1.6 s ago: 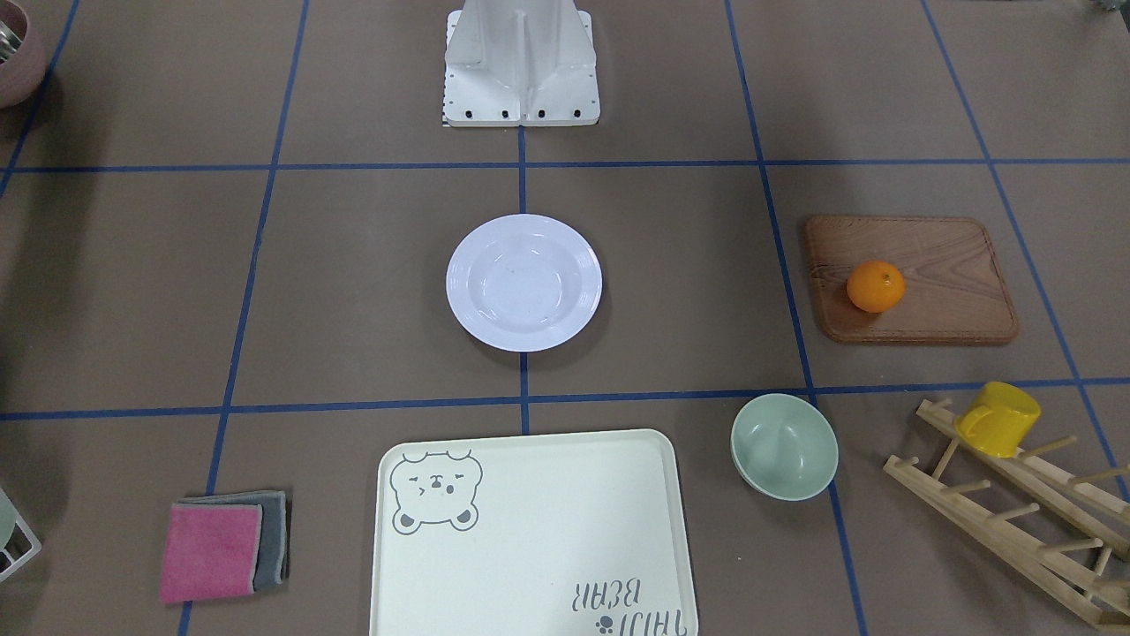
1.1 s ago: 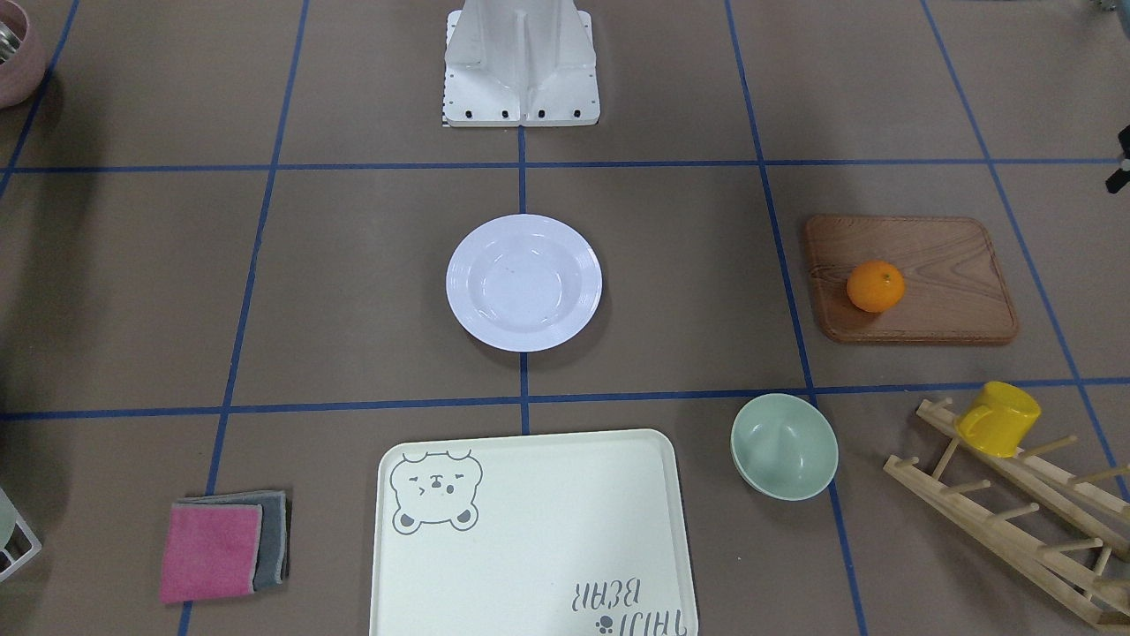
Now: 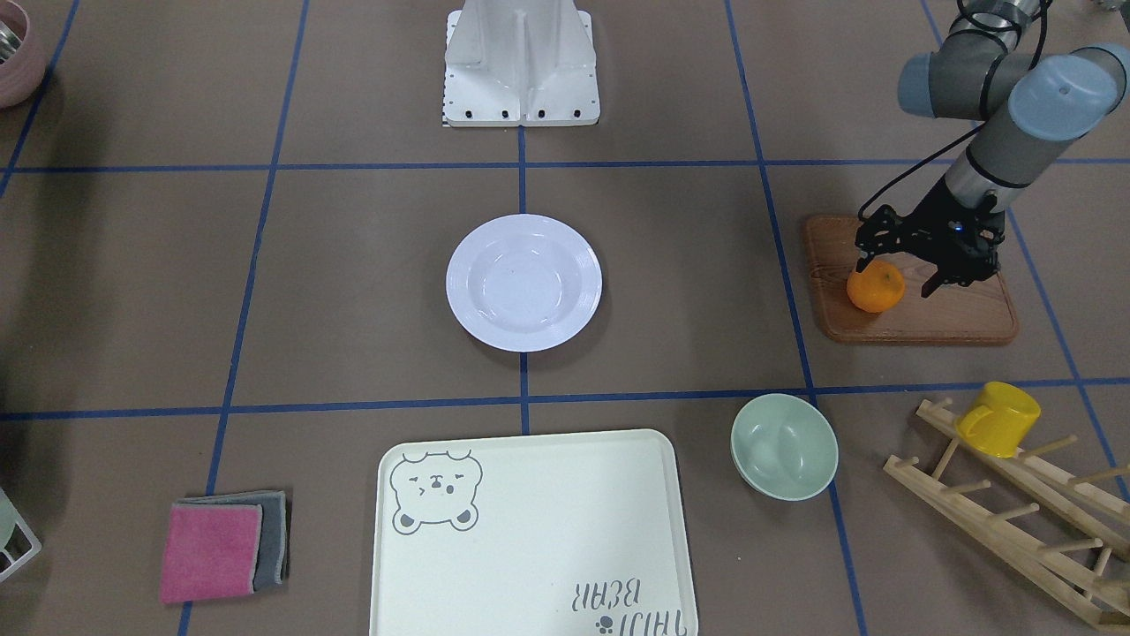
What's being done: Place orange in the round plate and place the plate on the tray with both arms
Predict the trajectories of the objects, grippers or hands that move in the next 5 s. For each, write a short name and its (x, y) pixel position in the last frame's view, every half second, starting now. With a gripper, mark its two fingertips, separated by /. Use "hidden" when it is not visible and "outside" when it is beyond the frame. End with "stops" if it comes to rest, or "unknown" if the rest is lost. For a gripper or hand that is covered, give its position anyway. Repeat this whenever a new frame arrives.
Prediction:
orange: (876, 286) (876, 286) (851, 288) (809, 290) (750, 290) (653, 285) (556, 280) (523, 272) stops
robot's left gripper: (920, 293)/(860, 270) (910, 300)/(853, 277) (897, 298)/(845, 275) (872, 293)/(825, 272) (758, 298)/(706, 280) (614, 279)/(560, 267) (563, 283)/(511, 276) (549, 275)/(499, 268) (548, 270)/(489, 262) (678, 298)/(611, 282) (963, 325)/(883, 298)
robot's right gripper: outside outside outside outside outside outside (29, 241)/outside (89, 242)/(58, 249) (149, 246)/(122, 253) (231, 249)/(210, 252) (334, 236)/(319, 240)

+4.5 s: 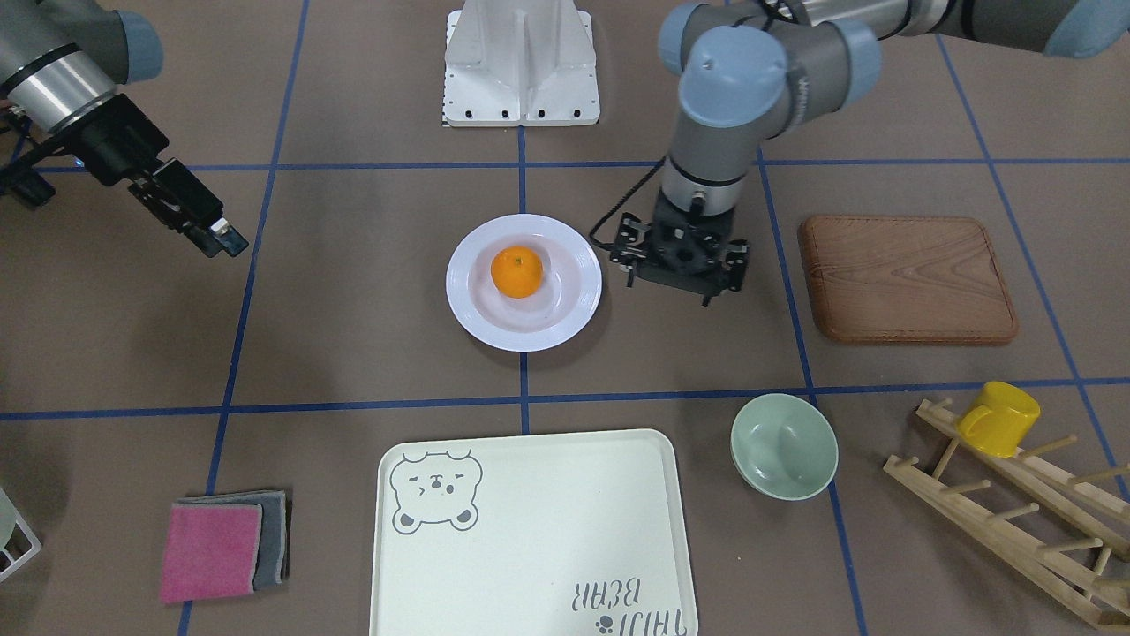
orange: (517, 272) (517, 272) (517, 272) (517, 272) (517, 272) (517, 276) (517, 281) (517, 286) (520, 304) (519, 366) (512, 467)
white round plate: (524, 283) (524, 283) (524, 283) (524, 283) (524, 283) (525, 285) (526, 289) (528, 292) (527, 299) (522, 350) (512, 442)
robot's left gripper: (696, 301)/(628, 284) (984, 324)/(903, 297) outside/(1128, 255) outside stops
robot's right gripper: (239, 249)/(218, 252) (340, 234)/(325, 238) (391, 201)/(377, 209) (432, 192)/(422, 198) (449, 208)/(438, 210) (474, 235)/(459, 235) (484, 248)/(471, 247) (479, 259)/(477, 258) (480, 262)/(478, 262) (460, 269)/(460, 269) (455, 367)/(455, 367)

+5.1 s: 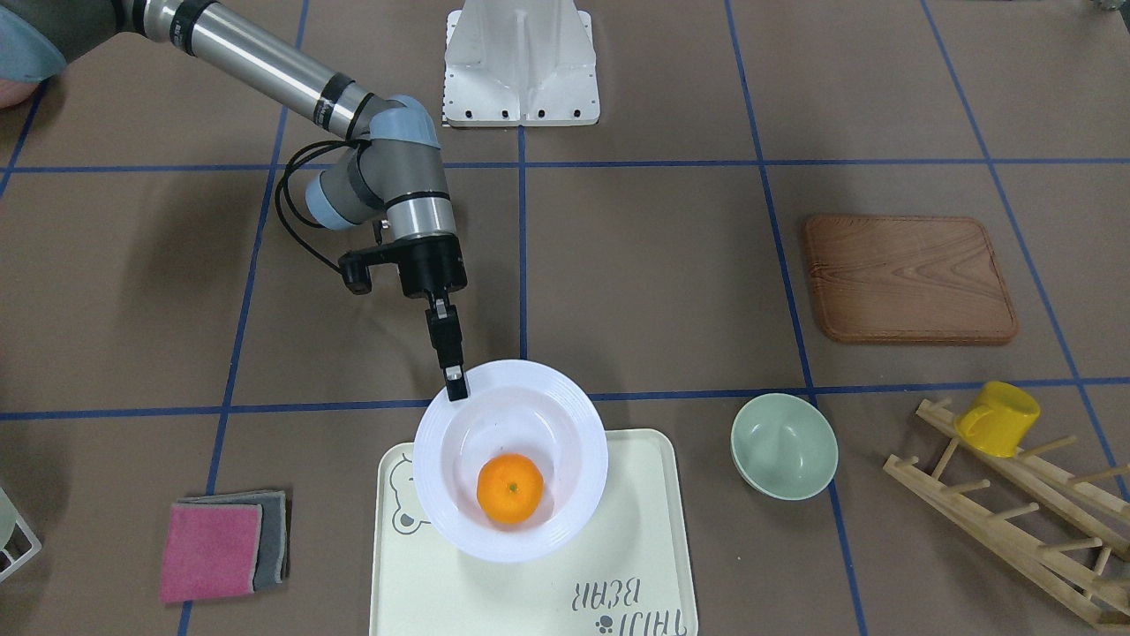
orange: (510, 488) (519, 560) (520, 584) (516, 575) stops
white round plate: (510, 461) (520, 526) (524, 551) stops
robot's right gripper: (459, 396)/(459, 396) (483, 491)/(482, 489) (498, 460)/(483, 448) (456, 423)/(405, 404) (268, 413)/(196, 400) (17, 373)/outside outside outside outside outside outside

